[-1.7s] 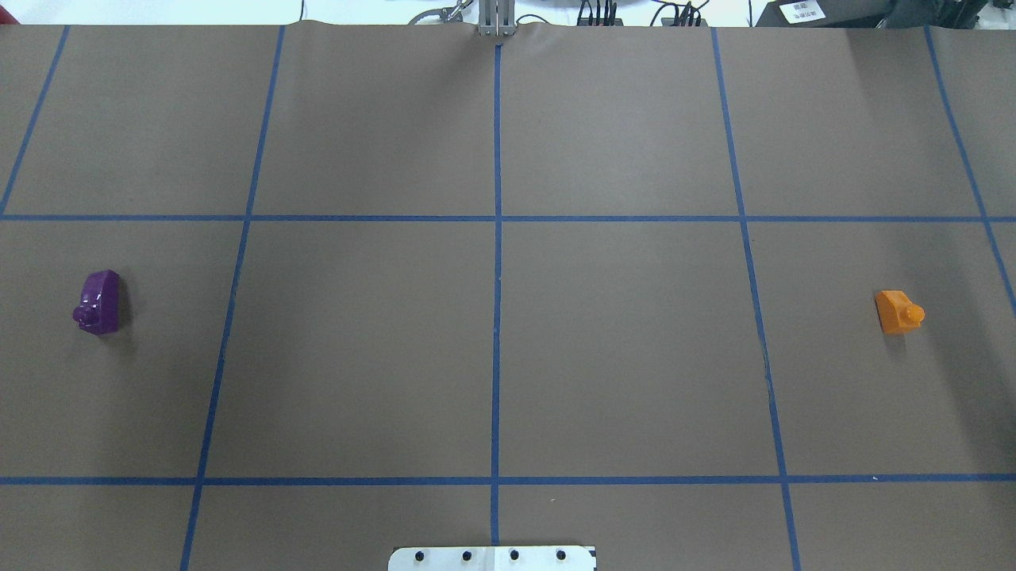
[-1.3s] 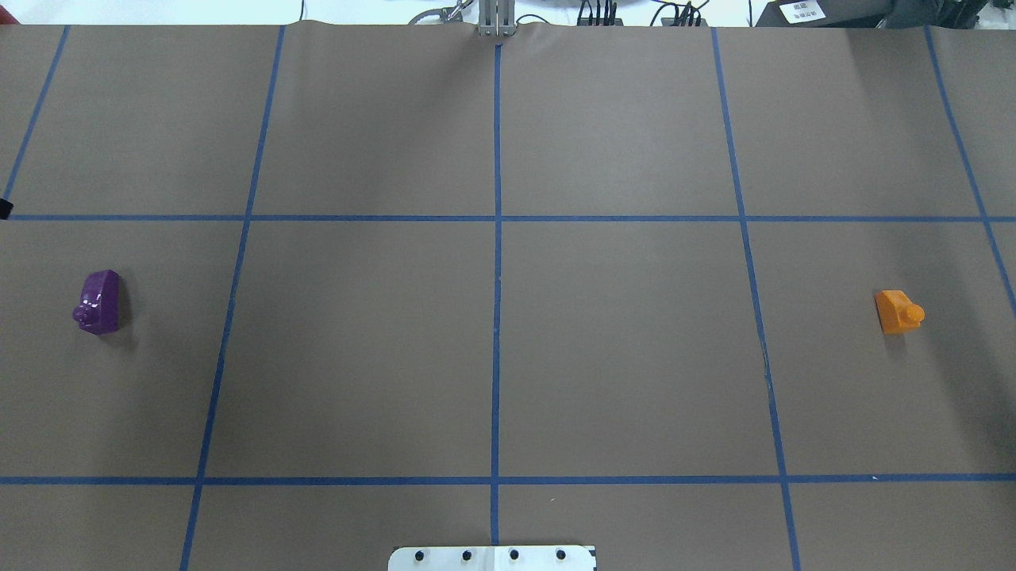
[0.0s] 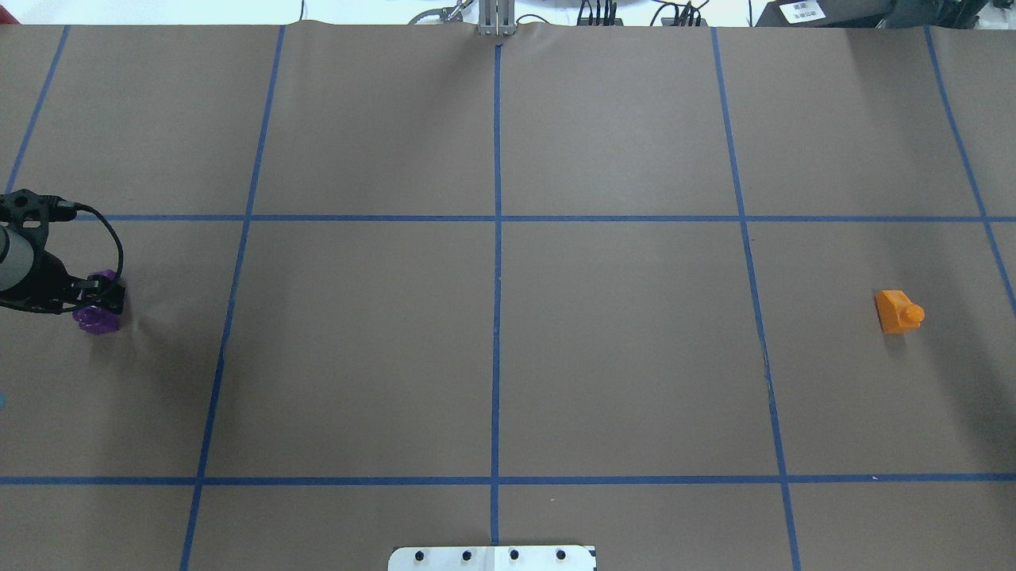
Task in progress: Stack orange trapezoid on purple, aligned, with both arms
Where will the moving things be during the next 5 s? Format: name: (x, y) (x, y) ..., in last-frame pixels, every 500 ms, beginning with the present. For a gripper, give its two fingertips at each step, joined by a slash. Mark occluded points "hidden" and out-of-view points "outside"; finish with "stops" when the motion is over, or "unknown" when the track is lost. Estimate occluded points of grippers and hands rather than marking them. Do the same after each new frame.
purple trapezoid block: (98, 301) (110, 293) (163, 271) (301, 258) (457, 267) (514, 266) (503, 261) (493, 257) stops
robot's left gripper: (61, 305)/(119, 306) (92, 303)/(117, 304) (142, 270)/(163, 273) (303, 264)/(322, 274) (456, 273)/(472, 289) (503, 260)/(519, 275) (485, 255)/(500, 269) (475, 252)/(489, 267) (477, 231)/(508, 259) (459, 179)/(508, 210) (449, 159)/(500, 188)
robot's right gripper: outside outside outside outside outside (991, 231)/outside (951, 228)/(1009, 238) (940, 231)/(998, 241) (936, 234)/(995, 243) (902, 258)/(962, 263) (866, 290)/(925, 294)

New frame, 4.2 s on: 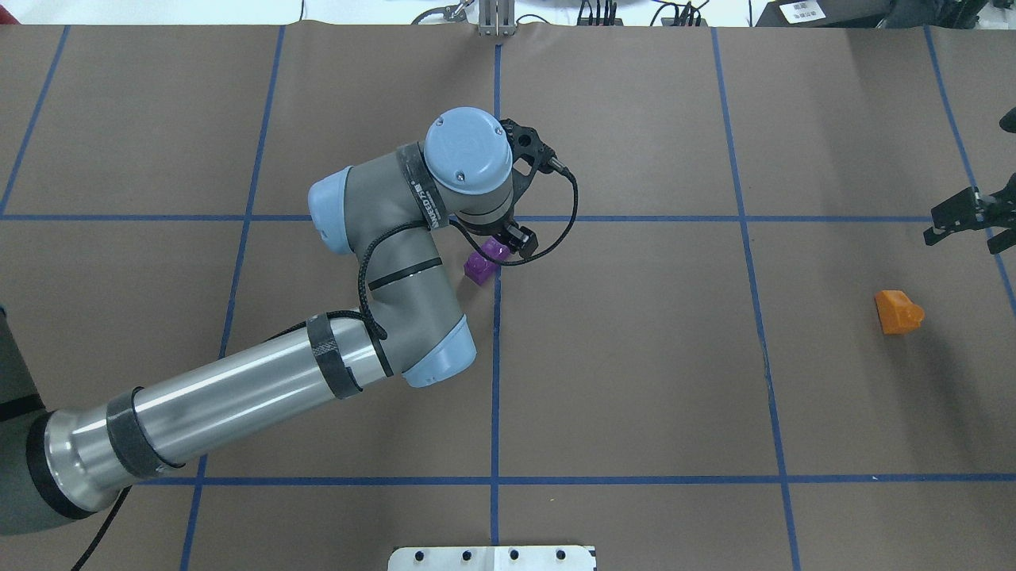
orange trapezoid block: (899, 311) (899, 311) (899, 311) (899, 311) (899, 313) (896, 311) (860, 285) (824, 259) (764, 237) (623, 228) (507, 224)
robot's left gripper: (469, 212)/(513, 246) (453, 167)/(503, 197) (449, 159)/(499, 188) (449, 160)/(499, 189) (447, 160)/(498, 189) (447, 161)/(498, 190) (448, 163)/(499, 192) (417, 136)/(470, 163) (293, 109)/(343, 141) (147, 133)/(199, 168) (72, 159)/(127, 189)
robot's right gripper: (928, 241)/(987, 248) (883, 267)/(943, 272) (869, 299)/(928, 303) (878, 315)/(935, 318) (875, 319)/(917, 321) (876, 320)/(915, 322) (880, 320)/(912, 322) (870, 300)/(892, 301) (736, 228)/(758, 234) (588, 206)/(610, 215) (497, 227)/(516, 238)

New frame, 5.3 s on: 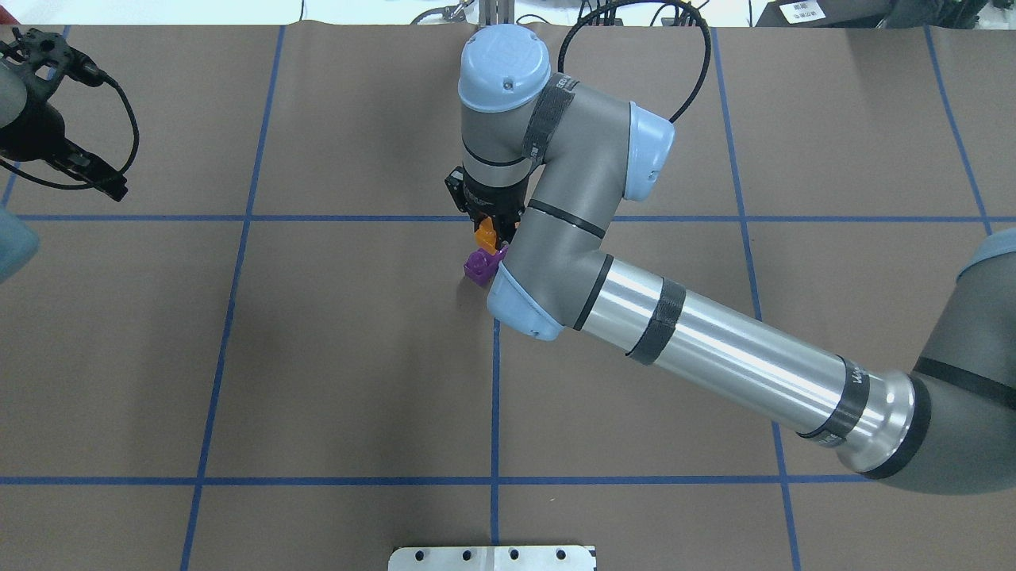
robot's left gripper: (64, 164)/(119, 194) (65, 166)/(120, 195) (66, 165)/(121, 195) (66, 166)/(121, 196) (67, 165)/(122, 195) (69, 163)/(124, 193) (70, 163)/(125, 193) (70, 163)/(125, 193) (68, 163)/(123, 193) (14, 151)/(74, 179) outside
robot's right gripper: (477, 236)/(494, 249) (466, 241)/(481, 255) (470, 243)/(484, 257) (472, 247)/(486, 261) (473, 248)/(488, 262) (477, 250)/(491, 264) (477, 250)/(492, 264) (464, 239)/(495, 267) (461, 191)/(510, 234) (643, 152)/(714, 180) (896, 159)/(970, 163)

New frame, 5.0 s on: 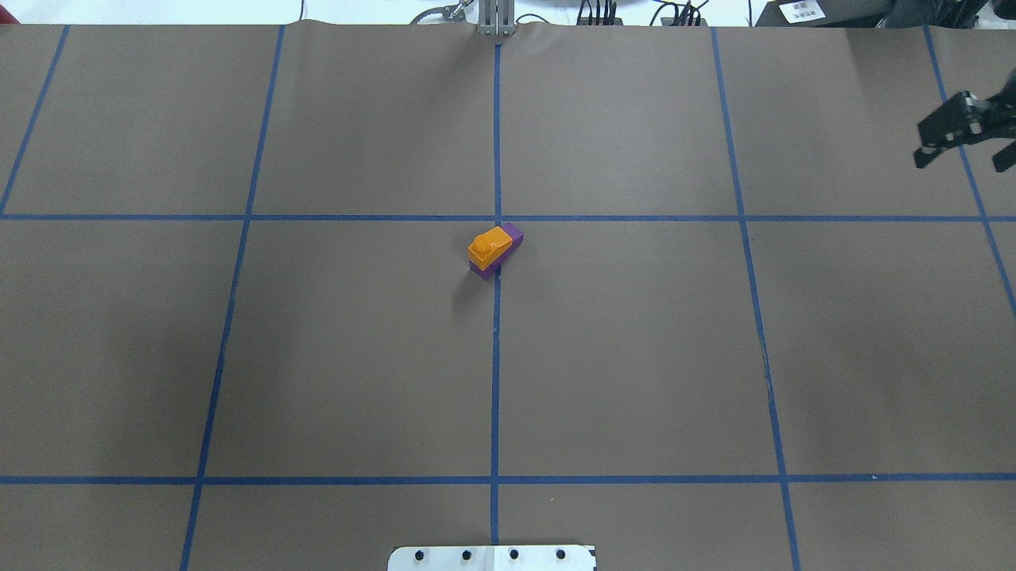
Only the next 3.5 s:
robot's right gripper: (911, 163)/(984, 167) outside outside outside outside outside outside outside

